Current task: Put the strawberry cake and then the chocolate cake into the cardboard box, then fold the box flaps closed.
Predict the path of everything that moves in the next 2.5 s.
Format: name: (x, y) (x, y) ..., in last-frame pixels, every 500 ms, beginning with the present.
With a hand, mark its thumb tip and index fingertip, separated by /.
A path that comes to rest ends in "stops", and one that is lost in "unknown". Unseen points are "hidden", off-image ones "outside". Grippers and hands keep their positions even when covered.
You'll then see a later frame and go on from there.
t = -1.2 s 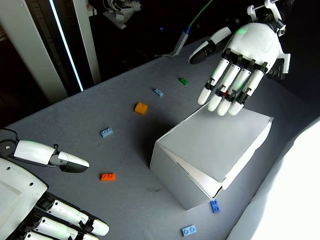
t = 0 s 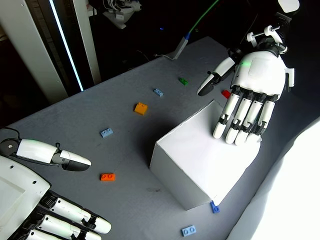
left robot hand: (90, 164)/(110, 228) (90, 164)/(109, 228) (90, 164)/(110, 228) (89, 165)/(98, 217) (89, 167)/(81, 205) (85, 173)/(75, 198)
right robot hand: (199, 94)/(217, 136) (216, 89)/(242, 130) (231, 79)/(260, 116) (219, 68)/(239, 101) (201, 60)/(215, 85) (201, 60)/(213, 77)

